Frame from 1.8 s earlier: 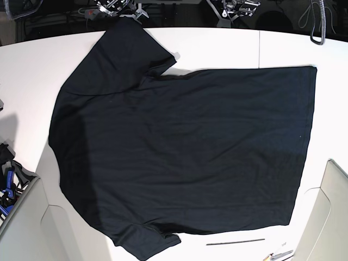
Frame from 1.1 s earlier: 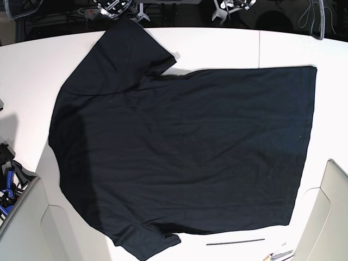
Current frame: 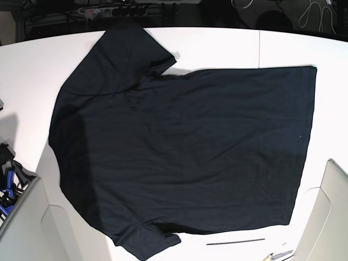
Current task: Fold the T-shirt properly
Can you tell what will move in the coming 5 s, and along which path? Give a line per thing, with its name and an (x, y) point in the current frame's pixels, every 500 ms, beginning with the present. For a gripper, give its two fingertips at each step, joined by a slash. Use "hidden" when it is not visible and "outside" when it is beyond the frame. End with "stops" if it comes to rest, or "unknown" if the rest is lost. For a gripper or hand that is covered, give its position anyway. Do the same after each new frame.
black T-shirt: (175, 145) (175, 145) (175, 145) (175, 145) (175, 145) (175, 145) (175, 145) (175, 145) (174, 145) (174, 146) (176, 153)
robot's left gripper: outside outside (293, 20)/(277, 15) (321, 60)/(299, 54) (332, 80)/(314, 82) (324, 77)/(307, 79) (309, 74)/(292, 73) (298, 68)/(287, 65) (290, 65)/(289, 65) (299, 73)/(298, 73) (306, 96)/(305, 95)
robot's right gripper: outside outside (93, 38)/(81, 44) (73, 52)/(58, 54) (83, 50)/(68, 51) (96, 49)/(82, 49) (112, 45)/(98, 46) (112, 46)/(98, 47) (106, 47)/(106, 47) (103, 57)/(102, 57) (69, 94)/(69, 94)

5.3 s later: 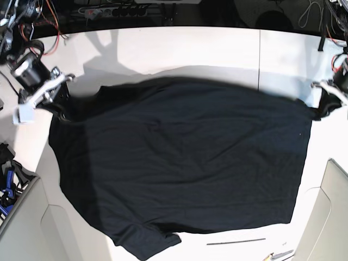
black T-shirt: (177, 160) (177, 176) (177, 176) (177, 177) (176, 177) (176, 177) (174, 171) (170, 157) (166, 136) (163, 122) (162, 121)
robot's left gripper: (312, 117)/(311, 116) (323, 141)/(322, 141) (309, 147)/(308, 147) (309, 139)/(298, 139) (321, 138)/(309, 140) (313, 129)/(302, 134) (295, 132)/(294, 133) (296, 118)/(294, 117) (292, 88)/(291, 88) (288, 79)/(285, 78) (325, 89)/(312, 88)
robot's right gripper: (71, 118)/(70, 118) (69, 158)/(68, 158) (82, 175)/(82, 175) (84, 162)/(73, 161) (41, 137)/(32, 132) (55, 131)/(47, 125) (79, 137)/(79, 137) (66, 117)/(65, 117) (60, 81)/(59, 81) (53, 70)/(48, 68) (17, 87)/(8, 81)

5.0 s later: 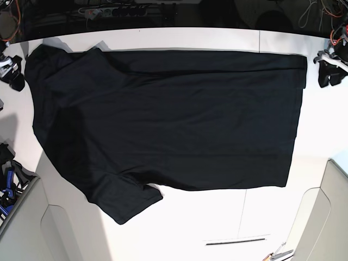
black T-shirt: (162, 121) (162, 121) (162, 121) (162, 121) (162, 121) (162, 121) (162, 122) (160, 119) (159, 104) (153, 97) (147, 91)
robot's left gripper: (325, 89)/(312, 88) (326, 118)/(314, 118) (321, 146)/(307, 147) (306, 156)/(294, 160) (286, 163)/(274, 167) (285, 162)/(273, 166) (278, 163)/(277, 163) (287, 165)/(287, 165) (291, 138)/(290, 138) (281, 103)/(280, 103) (272, 101)/(272, 101)
robot's right gripper: (17, 87)/(8, 81) (16, 146)/(4, 141) (45, 171)/(33, 164) (43, 159)/(31, 152) (62, 166)/(50, 159) (69, 169)/(56, 163) (66, 168)/(65, 168) (53, 172)/(53, 172) (33, 145)/(32, 145) (29, 111)/(28, 110) (5, 145)/outside

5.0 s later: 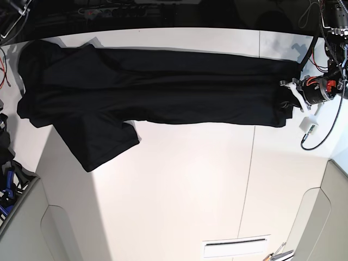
black T-shirt: (147, 91) (147, 91) (147, 91) (148, 90) (153, 83) stops
robot's left gripper: (272, 101)/(272, 101) (272, 102)/(272, 102) (272, 104)/(271, 103) (274, 103)/(273, 103) (280, 89)/(279, 88) (286, 88)/(280, 83) (305, 103)/(295, 96) (298, 92)/(283, 85) (299, 94)/(283, 88) (299, 87)/(284, 82) (291, 85)/(277, 80)
robot's right gripper: (5, 145)/outside (54, 157)/(42, 154) (95, 153)/(85, 151) (76, 156)/(76, 156) (34, 114)/(33, 114) (46, 87)/(35, 84) (19, 102)/(7, 99) (39, 103)/(39, 103) (56, 88)/(56, 88) stops

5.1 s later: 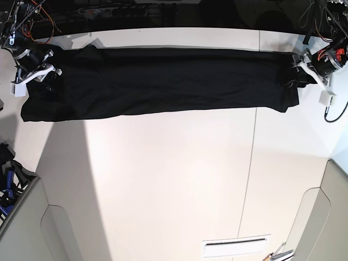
black T-shirt: (155, 82) (156, 83) (166, 88) (164, 90) (141, 86) (141, 85) (141, 85) (141, 85) (133, 88) (103, 100) (128, 102)
robot's left gripper: (289, 85)/(275, 80) (280, 88)/(278, 87) (300, 110)/(298, 109) (254, 110)/(251, 108) (185, 91)/(182, 89) (173, 94)/(160, 84) (161, 99)/(148, 88) (164, 97)/(151, 87) (172, 104)/(158, 93) (214, 109)/(200, 103) (196, 90)/(183, 85)
robot's right gripper: (56, 90)/(56, 90) (58, 89)/(57, 89) (43, 105)/(43, 105) (42, 106)/(42, 106) (44, 104)/(44, 104) (43, 101)/(31, 97) (51, 88)/(42, 83) (74, 91)/(64, 87) (58, 90)/(58, 90) (26, 126)/(25, 126) (131, 132)/(129, 132)

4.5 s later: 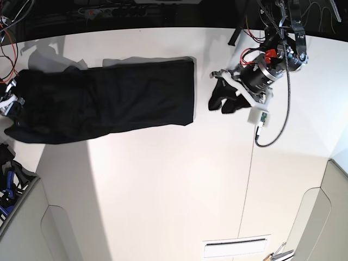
black T-shirt: (101, 100) (127, 102) (149, 104) (149, 104) (149, 104) (151, 103) (151, 103) (151, 103) (151, 102) (153, 103) (169, 107)
robot's left gripper: (215, 112)/(201, 106) (196, 91)/(184, 86) (218, 96)/(205, 92) (250, 100)/(238, 96) (241, 94)/(229, 88) (213, 90)/(201, 83) (242, 95)/(231, 90) (207, 87)/(191, 80) (145, 65)/(140, 62) (154, 76)/(150, 73) (176, 90)/(172, 88)
robot's right gripper: (26, 123)/(25, 122) (122, 134)/(121, 135) (198, 89)/(185, 101) (192, 114)/(187, 118) (132, 143)/(132, 143) (189, 108)/(189, 108) (227, 119)/(226, 120) (118, 150)/(118, 150) (96, 165)/(96, 165) (153, 154)/(153, 155) (146, 143)/(146, 143)

